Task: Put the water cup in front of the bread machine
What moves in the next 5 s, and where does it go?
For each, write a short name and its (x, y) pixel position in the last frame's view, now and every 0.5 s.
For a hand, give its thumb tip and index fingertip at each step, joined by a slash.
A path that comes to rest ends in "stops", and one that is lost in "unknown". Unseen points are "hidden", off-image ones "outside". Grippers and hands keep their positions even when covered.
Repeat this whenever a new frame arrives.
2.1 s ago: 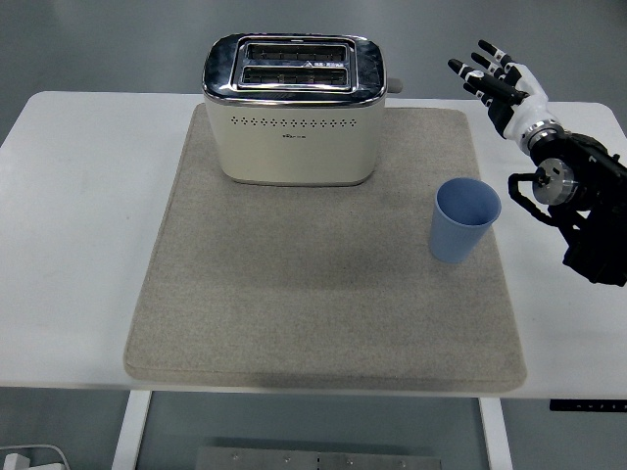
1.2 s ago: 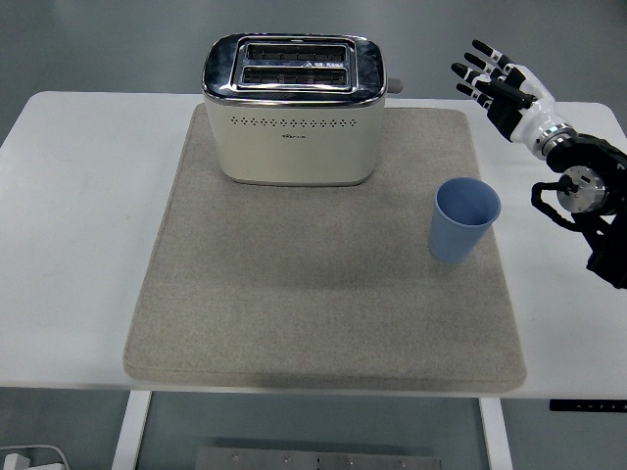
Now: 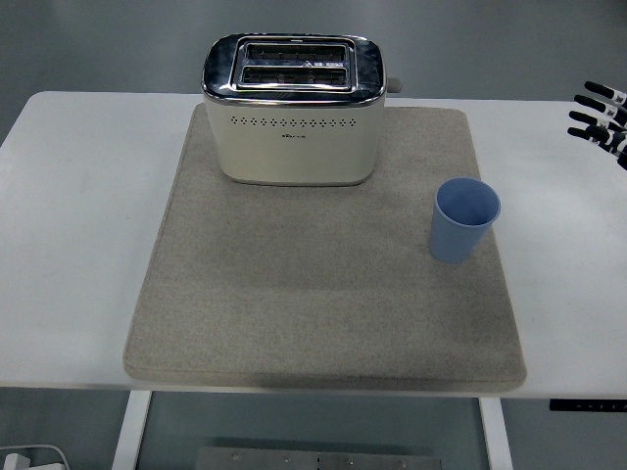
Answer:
blue plastic cup: (463, 219) (463, 219) (463, 219) (463, 219) (463, 219) (463, 219) (463, 219) (463, 219) (463, 219) (462, 219) (450, 223)
black and white robot hand: (588, 130)/(586, 85) (594, 148)/(590, 101) (598, 137)/(597, 88) (589, 134)/(589, 84) (565, 165)/(559, 111) (514, 203)/(508, 143) (501, 216)/(502, 157) (504, 222)/(504, 163) (491, 241)/(492, 182) (461, 240)/(469, 180) (436, 241)/(440, 181)

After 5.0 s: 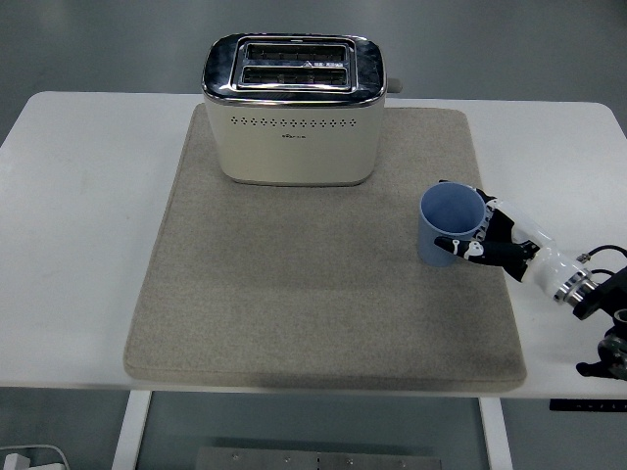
blue plastic cup: (450, 223) (442, 228) (415, 218) (374, 196) (329, 192) (301, 192) (294, 197) (304, 200) (303, 200) (297, 202) (307, 203)
black and white robot hand: (436, 241)/(440, 181) (424, 241)/(426, 186) (396, 229)/(406, 176) (354, 207)/(378, 155) (308, 200)/(336, 151) (279, 199)/(307, 151) (271, 203)/(294, 154) (279, 204)/(290, 157) (279, 206)/(297, 149) (276, 207)/(293, 149) (289, 208)/(306, 151)

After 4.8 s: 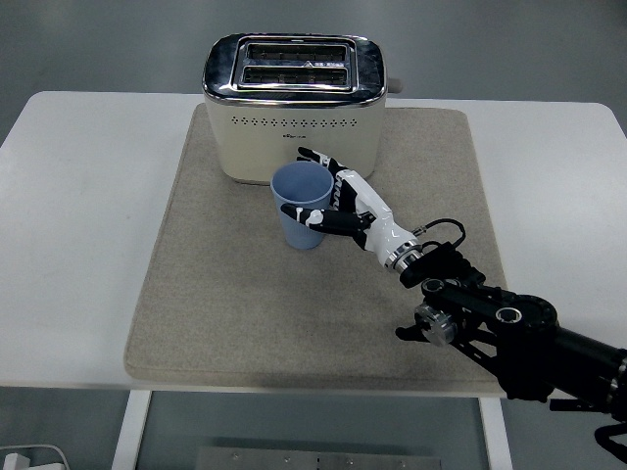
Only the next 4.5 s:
blue plastic cup: (303, 204) (313, 201) (313, 203) (315, 206) stops
black and white robot hand: (282, 208)/(299, 150) (300, 209)/(317, 153) (315, 211)/(331, 154) (333, 213)/(351, 157) (364, 213)/(383, 160) (433, 182)/(457, 135) (457, 131)/(482, 89) (476, 110)/(497, 76) (443, 94)/(459, 68) (422, 89)/(438, 68)

